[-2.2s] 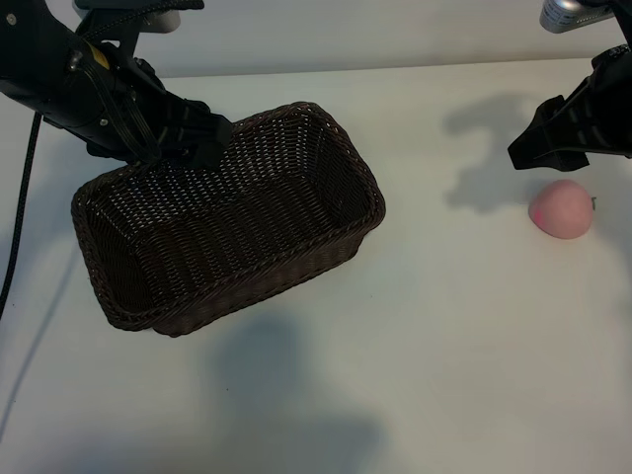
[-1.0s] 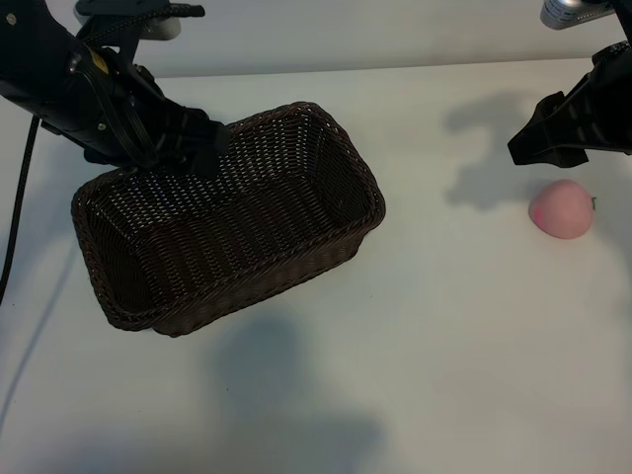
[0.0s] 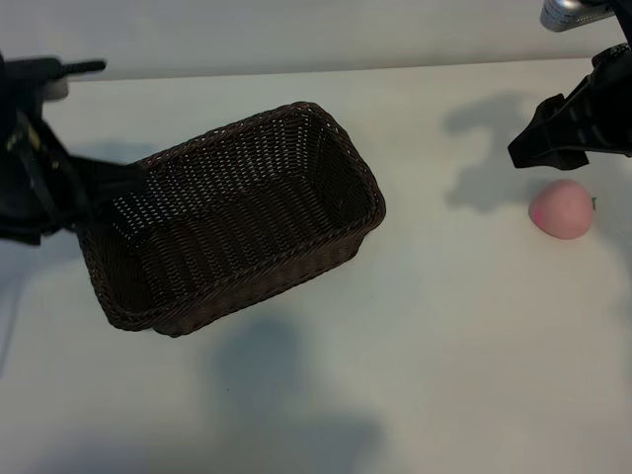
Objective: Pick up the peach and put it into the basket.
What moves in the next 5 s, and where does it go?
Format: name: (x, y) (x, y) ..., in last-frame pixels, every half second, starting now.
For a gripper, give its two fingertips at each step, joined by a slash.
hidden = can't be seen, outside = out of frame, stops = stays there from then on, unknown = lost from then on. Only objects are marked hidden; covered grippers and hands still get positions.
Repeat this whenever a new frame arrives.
dark brown wicker basket: (228, 218) (228, 218) (228, 218) (228, 218) (229, 219) (240, 231) (269, 246) (297, 235) (307, 196) (320, 168) (343, 157)
left gripper: (123, 209)/(44, 240) (111, 219)/(36, 264) (147, 237)/(75, 279) (162, 250)/(92, 289) (159, 264)/(102, 292) (148, 275)/(112, 290) (161, 261)/(133, 272) (192, 222)/(162, 235) (206, 183)/(173, 196) (219, 163)/(187, 177) (242, 159)/(212, 173)

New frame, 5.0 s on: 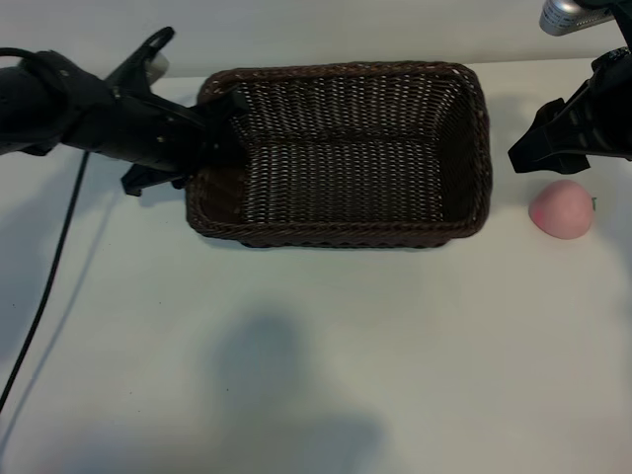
dark brown wicker basket: (342, 155) (360, 172) (362, 170) (365, 174) stops
left gripper: (240, 158)/(210, 172) (261, 170)/(231, 185) (264, 168)/(232, 185) (276, 160)/(224, 188) (275, 144)/(218, 174) (233, 121)/(190, 149) (151, 84)/(131, 117) outside outside outside outside
right gripper: (515, 165)/(566, 171) (515, 165)/(566, 171) (515, 165)/(566, 171) (515, 165)/(566, 171) (515, 167)/(566, 172) (515, 170)/(567, 175) stops

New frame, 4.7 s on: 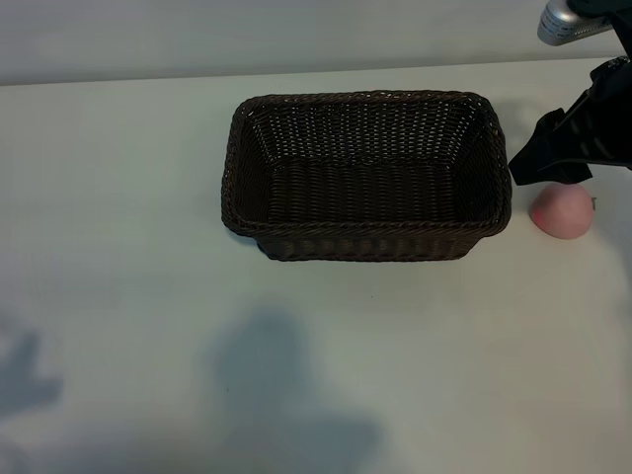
pink peach: (562, 209) (562, 209) (562, 209) (562, 209) (563, 209) (567, 208) (582, 171) (556, 126) (455, 138) (418, 174) (412, 198)
right gripper: (516, 177)/(569, 181) (515, 174)/(567, 178) (528, 168)/(567, 179) (538, 165)/(563, 182) (532, 176)/(549, 195) (546, 185)/(555, 204) (564, 147)/(585, 164) (538, 101)/(564, 117) (438, 114)/(464, 128) (403, 152)/(423, 167) (397, 179)/(412, 196)

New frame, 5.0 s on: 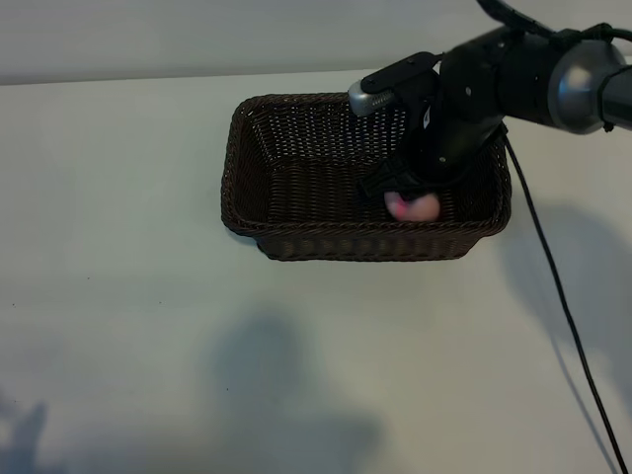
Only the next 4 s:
right gripper: (397, 181)/(412, 199) (371, 150)/(395, 168) outside outside outside outside outside outside outside

